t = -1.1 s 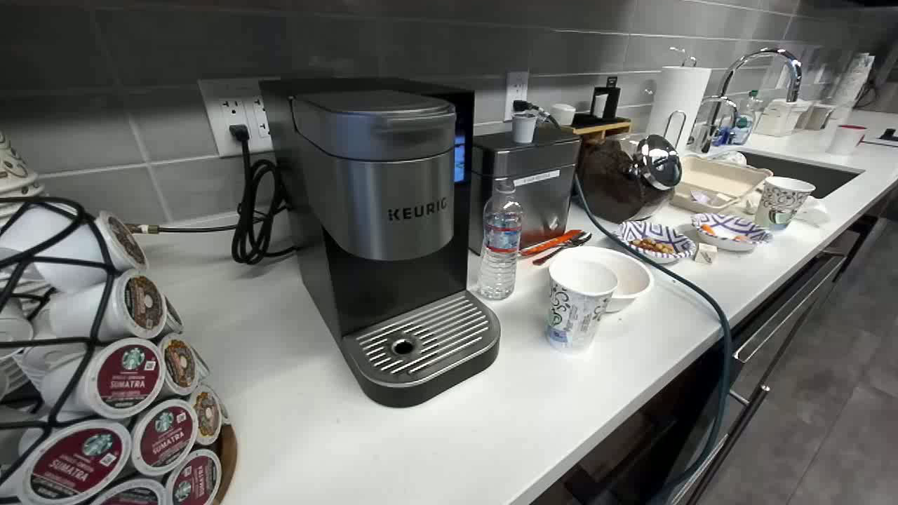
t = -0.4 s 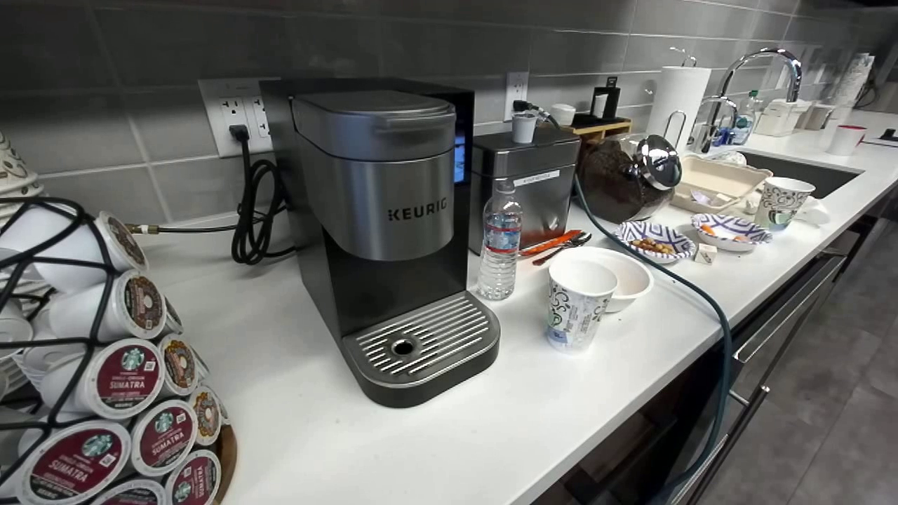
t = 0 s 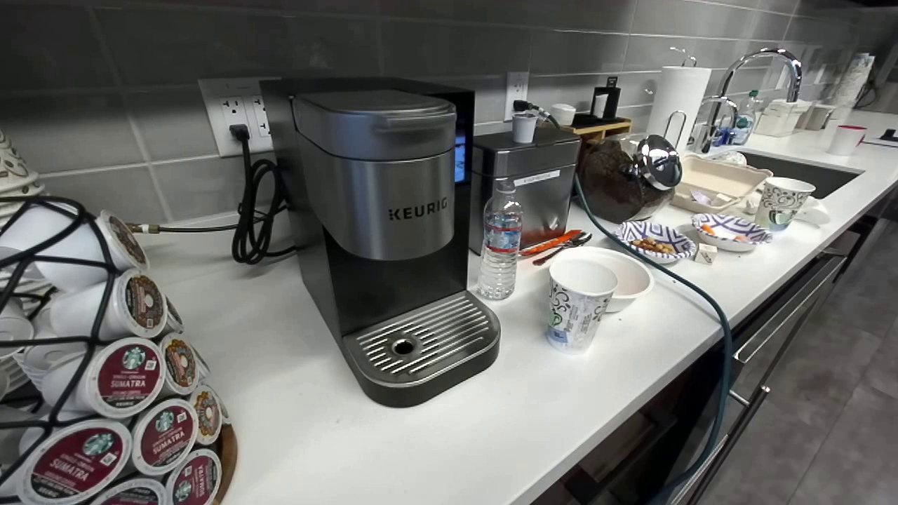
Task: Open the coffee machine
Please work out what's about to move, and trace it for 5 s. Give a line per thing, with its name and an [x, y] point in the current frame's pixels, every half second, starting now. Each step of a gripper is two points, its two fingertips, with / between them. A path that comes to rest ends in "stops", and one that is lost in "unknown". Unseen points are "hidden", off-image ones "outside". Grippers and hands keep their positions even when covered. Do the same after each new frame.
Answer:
black Robotiq gripper: outside outside outside [771, 57]/[807, 131] [666, 61]/[715, 152] [586, 53]/[629, 154] [585, 15]/[611, 69] [586, 0]/[595, 23] [561, 0]/[565, 86] [514, 15]/[526, 160] [458, 20]/[473, 166]

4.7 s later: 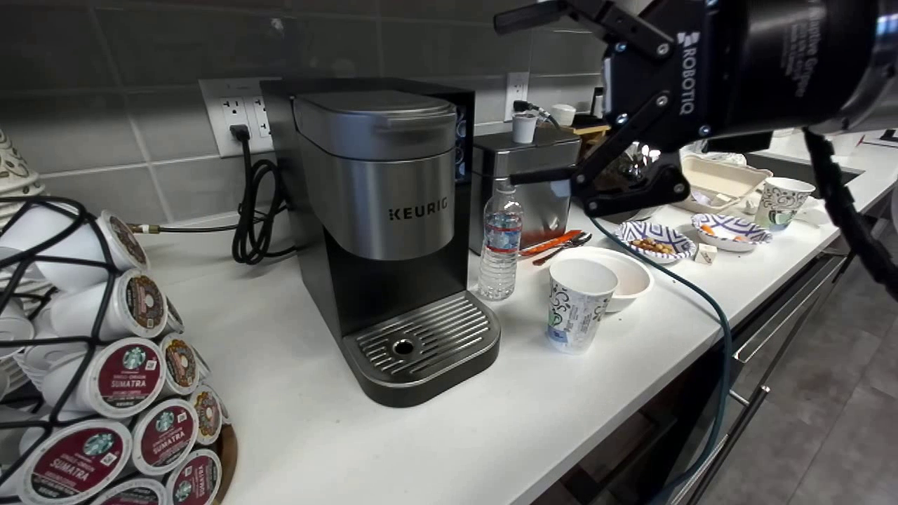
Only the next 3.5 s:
gray coffee machine lid: [375, 123] [375, 123] [375, 114] [376, 104] [376, 94] [360, 67] [352, 55] [352, 55]
black Robotiq gripper: [495, 24]/[509, 180] [440, 19]/[454, 160] [433, 12]/[443, 127] [429, 6]/[436, 94] [425, 0]/[428, 60] outside outside [620, 0]/[636, 62]

